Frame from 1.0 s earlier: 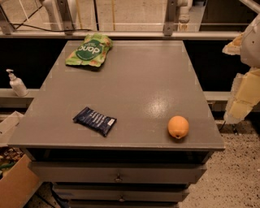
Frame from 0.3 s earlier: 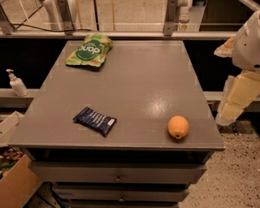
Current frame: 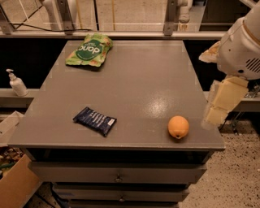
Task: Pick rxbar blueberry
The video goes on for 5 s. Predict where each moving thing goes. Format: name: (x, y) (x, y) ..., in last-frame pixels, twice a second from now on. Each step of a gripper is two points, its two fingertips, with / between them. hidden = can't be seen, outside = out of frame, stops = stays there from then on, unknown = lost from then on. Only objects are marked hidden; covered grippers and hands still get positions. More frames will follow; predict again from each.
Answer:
dark blue snack bar: (95, 121) (95, 121) (95, 121) (95, 121) (95, 121) (95, 121) (95, 121) (95, 121) (95, 121) (95, 120) (95, 115)
robot gripper: (207, 127)/(199, 58) (181, 131)/(174, 62) (153, 134)/(149, 65) (141, 134)/(137, 66) (128, 133)/(125, 67) (116, 132)/(113, 72) (107, 134)/(106, 79) (100, 136)/(101, 84) (95, 135)/(97, 87) (96, 132)/(98, 91) (98, 126)/(100, 98)

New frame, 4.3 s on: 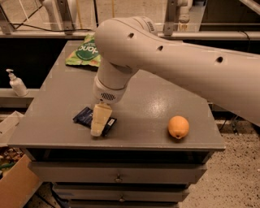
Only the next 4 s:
dark blue snack bar: (95, 121) (95, 117) (95, 112) (96, 107) (99, 102) (101, 97) (102, 94) (104, 89) (110, 75)
robot gripper: (95, 134)/(97, 89) (97, 128)/(99, 96) (99, 121)/(101, 102) (101, 114)/(103, 104) (103, 107)/(105, 100) (106, 101)/(107, 95) (106, 97)/(107, 91) (107, 90)/(108, 86) (110, 69)/(112, 68)

